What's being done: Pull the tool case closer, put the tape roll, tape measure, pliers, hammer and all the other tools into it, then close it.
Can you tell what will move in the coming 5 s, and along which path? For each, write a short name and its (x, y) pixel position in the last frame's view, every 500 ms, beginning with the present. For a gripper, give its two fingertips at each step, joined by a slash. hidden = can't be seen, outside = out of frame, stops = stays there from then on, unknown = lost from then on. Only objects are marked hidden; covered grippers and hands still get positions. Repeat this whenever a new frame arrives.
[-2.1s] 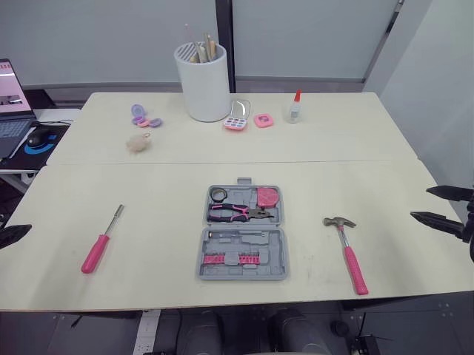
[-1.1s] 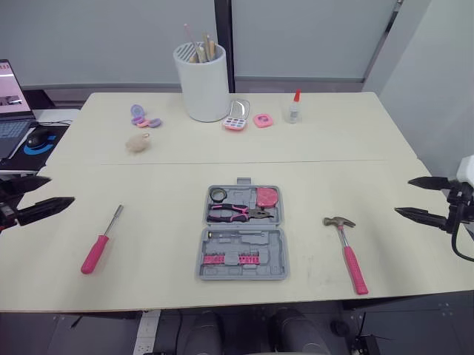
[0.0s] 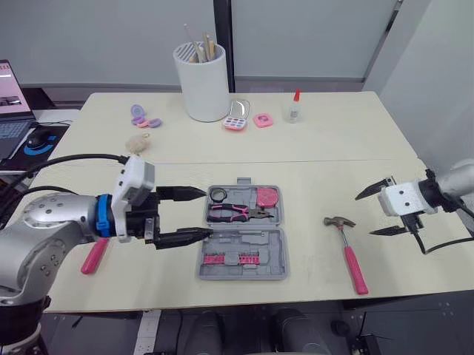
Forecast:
pink-handled hammer: (349, 256) (349, 256) (349, 256) (351, 254) (354, 252) (345, 237) (338, 216) (336, 220) (334, 223) stops
left gripper: (207, 194)/(213, 231) (227, 219)/(232, 261) (229, 232)/(236, 275) (228, 235)/(236, 277) (228, 235)/(236, 277) (232, 233)/(239, 276) (236, 229)/(242, 272) (237, 225)/(245, 268) (239, 221)/(247, 263) (241, 213)/(249, 255) (241, 211)/(249, 254)
right gripper: (355, 199)/(369, 233) (339, 221)/(365, 245) (331, 231)/(358, 241) (336, 235)/(354, 238) (346, 234)/(352, 237) (343, 234)/(347, 237) (337, 233)/(340, 237) (335, 235)/(339, 239) (334, 238)/(337, 241) (335, 230)/(339, 236) (328, 237)/(334, 247)

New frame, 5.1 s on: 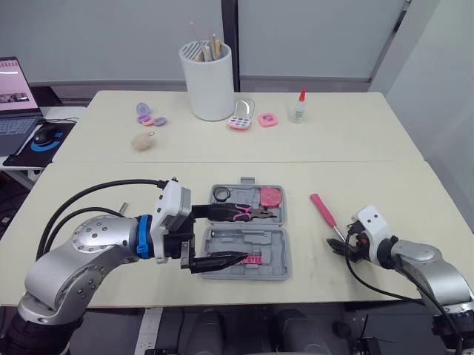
pink-handled hammer: (334, 224) (334, 224) (312, 223) (290, 222) (253, 243) (244, 246) stops
left gripper: (241, 212)/(249, 254) (241, 212)/(249, 254) (212, 213)/(220, 256) (183, 215)/(191, 257) (164, 228)/(167, 273) (162, 233)/(162, 279) (164, 234)/(164, 281) (167, 232)/(167, 278) (169, 230)/(170, 275) (171, 228)/(173, 273) (172, 228)/(174, 272)
right gripper: (327, 239)/(333, 251) (335, 234)/(344, 231) (320, 227)/(325, 229) (306, 220)/(306, 226) (268, 240)/(268, 246) (255, 241)/(255, 247) (252, 240)/(252, 246) (247, 237)/(247, 245) (242, 234)/(242, 243) (239, 236)/(240, 243) (240, 242)/(241, 245)

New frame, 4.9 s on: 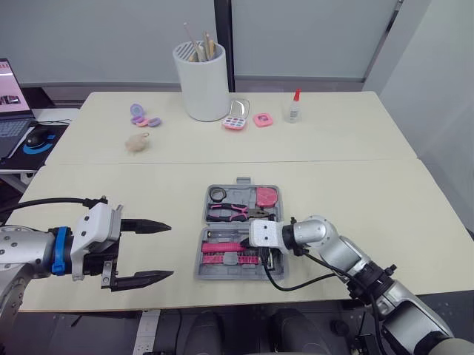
pink-handled screwdriver: (101, 242) (101, 242) (101, 242) (100, 242) (97, 244) (103, 240) (103, 239) (106, 239) (110, 238) (154, 246) (198, 255)
left gripper: (172, 228)/(174, 272) (173, 229)/(176, 271) (86, 214)/(101, 243) (19, 209)/(43, 227) (12, 245)/(39, 258) (23, 300)/(58, 308) (57, 255)/(91, 262) (83, 239)/(107, 244) (106, 236)/(119, 237) (149, 242)/(157, 249) (191, 248)/(196, 261)
right gripper: (240, 242)/(241, 245) (241, 242)/(241, 245) (315, 208)/(310, 227) (372, 186)/(362, 216) (343, 171)/(334, 203) (264, 155)/(263, 197) (256, 160)/(255, 203) (261, 164)/(258, 207) (267, 168)/(262, 211) (276, 182)/(274, 224) (285, 196)/(285, 237)

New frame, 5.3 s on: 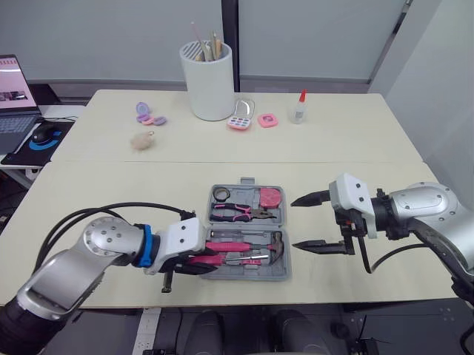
pink-handled screwdriver: (224, 260) (237, 273) (244, 268) stops
left gripper: (217, 252)/(218, 268) (231, 265)/(234, 279) (238, 262)/(241, 274) (242, 260)/(245, 275) (246, 254)/(249, 274) (238, 263)/(240, 266) (241, 268)/(242, 273) (164, 200)/(173, 222) (70, 207)/(92, 226) (87, 198)/(109, 219) (176, 227)/(177, 230)
right gripper: (290, 205)/(292, 245) (297, 223)/(301, 265) (300, 228)/(303, 270) (301, 225)/(304, 267) (298, 220)/(300, 262) (298, 220)/(299, 260) (301, 220)/(301, 260) (338, 190)/(333, 223) (371, 181)/(361, 210) (356, 190)/(350, 219) (301, 220)/(301, 225)

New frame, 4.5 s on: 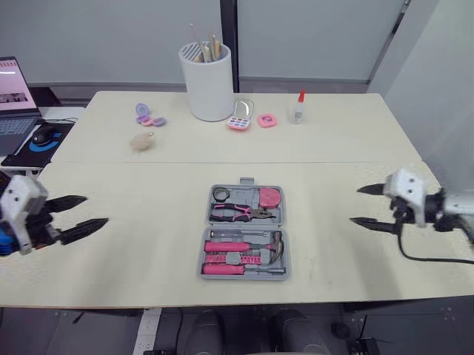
pink-handled hammer: (244, 247) (244, 247) (244, 247) (249, 255) (251, 262) stops
pink-handled screwdriver: (243, 270) (243, 270) (243, 270) (248, 279) (250, 288) (251, 291) stops
grey tool case: (245, 232) (245, 232) (245, 232) (250, 240) (252, 247) (253, 250) stops
black tape roll: (221, 195) (221, 195) (221, 195) (224, 200) (224, 206) (224, 209) (224, 209) (224, 209) (224, 209) (222, 208) (218, 208)
pink tape measure: (270, 197) (270, 197) (270, 197) (274, 203) (275, 208) (275, 210) (275, 210) (275, 210) (275, 210) (273, 209) (270, 207)
pink and black pliers: (241, 213) (241, 213) (241, 213) (245, 219) (246, 226) (246, 229) (246, 229) (246, 229) (246, 229) (245, 229) (241, 229)
clear tester screwdriver: (238, 234) (238, 234) (238, 234) (242, 242) (244, 249) (244, 251) stops
left gripper: (87, 198)/(109, 219) (176, 227)/(177, 230) (204, 229)/(204, 232) (212, 232)/(213, 235) (216, 238)/(217, 241) (216, 241)/(217, 243) (222, 249)/(223, 251) (232, 262)/(233, 265) (242, 275)/(242, 278) (244, 278)/(245, 281) (244, 279)/(244, 282)
right gripper: (356, 190)/(350, 219) (301, 220)/(301, 225) (282, 224)/(283, 227) (285, 231)/(286, 233) (286, 237)/(287, 239) (287, 240)/(287, 242) (287, 233)/(288, 235) (289, 222)/(290, 225) (290, 211)/(291, 214) (279, 207)/(281, 209) (268, 198)/(272, 201)

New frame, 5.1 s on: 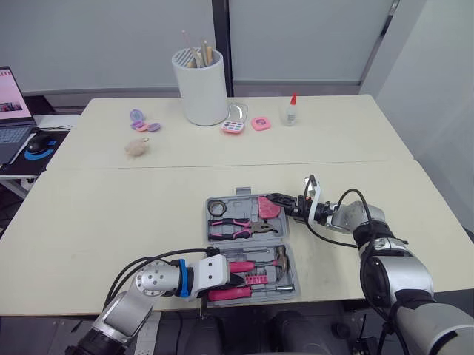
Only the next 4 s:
grey tool case: (249, 250) (250, 248) (250, 254) (253, 274) stops
black tape roll: (217, 208) (216, 206) (213, 218) hidden hidden hidden hidden hidden hidden
pink tape measure: (269, 207) (274, 206) (278, 218) hidden hidden hidden hidden hidden hidden
left gripper: (244, 279)/(244, 283) (244, 278)/(245, 282) (200, 301)/(201, 305) (179, 281)/(180, 284) (192, 276)/(193, 279) (205, 270)/(206, 273) (211, 267)/(212, 270) (185, 248)/(189, 255) (139, 200)/(156, 218)
right gripper: (266, 196)/(270, 200) (269, 184)/(273, 191) (273, 192)/(275, 199) (288, 246)/(287, 264) (294, 253)/(293, 265) (299, 259)/(299, 266) (302, 262)/(302, 266) (315, 239)/(314, 245) (346, 192)/(337, 211)

